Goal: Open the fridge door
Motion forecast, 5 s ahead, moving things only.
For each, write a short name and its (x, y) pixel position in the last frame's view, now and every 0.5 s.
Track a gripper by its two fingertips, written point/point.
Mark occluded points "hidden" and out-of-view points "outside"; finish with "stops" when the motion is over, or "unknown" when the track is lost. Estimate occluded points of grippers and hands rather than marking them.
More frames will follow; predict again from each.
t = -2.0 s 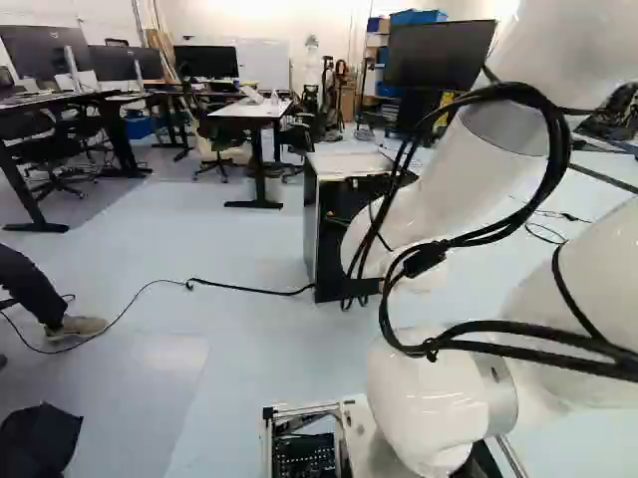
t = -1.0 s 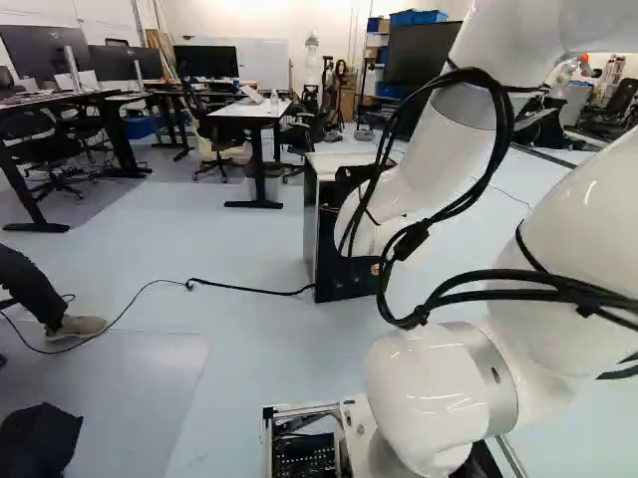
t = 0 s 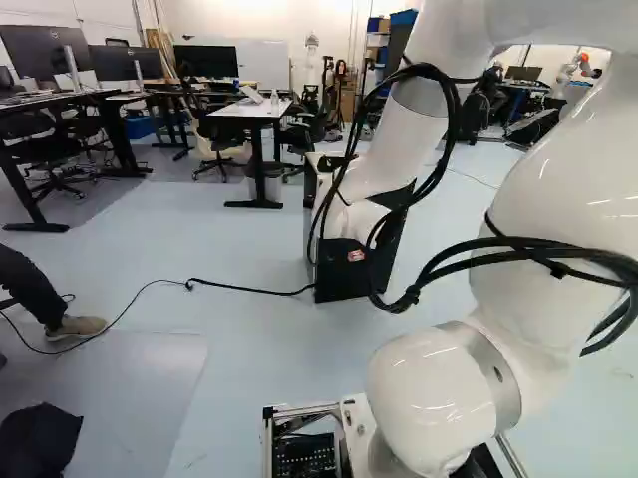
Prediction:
robot gripper: (351, 196)/(389, 207) (348, 194)/(381, 208) (345, 193)/(373, 210) (340, 193)/(363, 212) (335, 195)/(353, 216) (329, 198)/(342, 219) (323, 200)/(333, 221) (314, 201)/(322, 222) (304, 203)/(310, 224) (298, 204)/(304, 223) (300, 202)/(307, 219)

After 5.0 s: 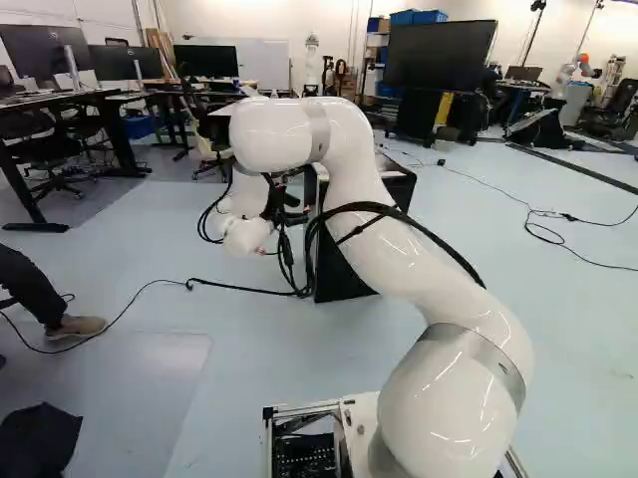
robot gripper: (300, 202)/(307, 219) (310, 201)/(317, 217) (316, 199)/(323, 216) (319, 197)/(326, 213) (319, 196)/(326, 212) (320, 196)/(327, 212) (322, 195)/(329, 211) (328, 192)/(335, 208) (334, 191)/(341, 206) (340, 195)/(347, 210) (345, 198)/(353, 215)

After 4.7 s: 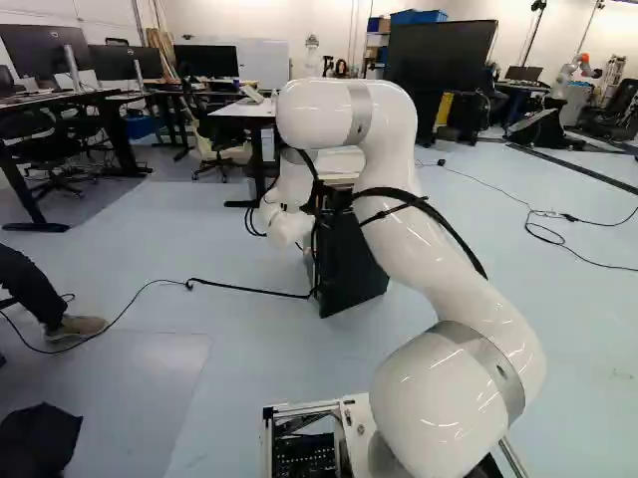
black mini fridge door: (361, 247) (363, 249) (365, 252) (365, 252) (365, 252) (365, 252) (368, 255) (372, 258) (388, 265) (405, 268) (412, 268)
long black cord: (165, 282) (166, 282) (166, 282) (166, 282) (166, 282) (166, 282) (167, 282) (168, 282) (175, 285) (183, 294) (188, 298)
robot gripper: (342, 196)/(350, 212) (347, 200)/(355, 217) (352, 203)/(361, 221) (352, 203)/(361, 221) (353, 199)/(362, 217) (350, 197)/(359, 214) (358, 200)/(367, 219) (370, 205)/(378, 225) (389, 216)/(393, 238) (401, 223)/(403, 246) (405, 222)/(407, 245)

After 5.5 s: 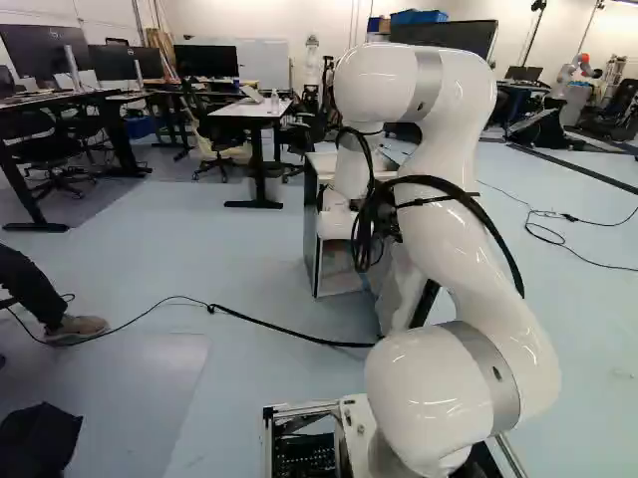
black mini fridge door: (414, 268) (419, 267) (427, 265) (436, 262) (440, 261) stops
long black cord: (188, 299) (191, 301) (195, 305) (202, 310) (207, 315) stops
robot gripper: (410, 218)/(413, 241) (423, 212)/(427, 234) (438, 205)/(442, 226) (452, 199)/(457, 218) (458, 196)/(463, 215) (452, 198)/(457, 218) (439, 202)/(445, 222) (424, 204)/(430, 224) (414, 205)/(420, 226) stops

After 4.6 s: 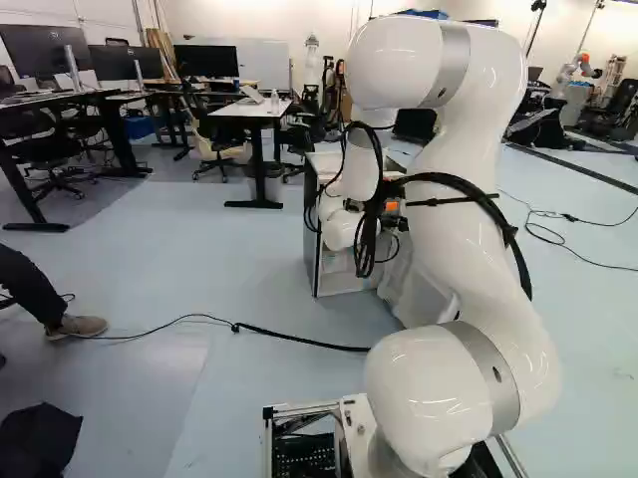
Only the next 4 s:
robot gripper: (410, 205)/(417, 226) (413, 201)/(422, 223) (415, 196)/(430, 217) (411, 194)/(436, 213) (397, 197)/(433, 212) (377, 204)/(421, 211) (362, 210)/(409, 212) (356, 214)/(404, 214) (355, 215)/(403, 215)

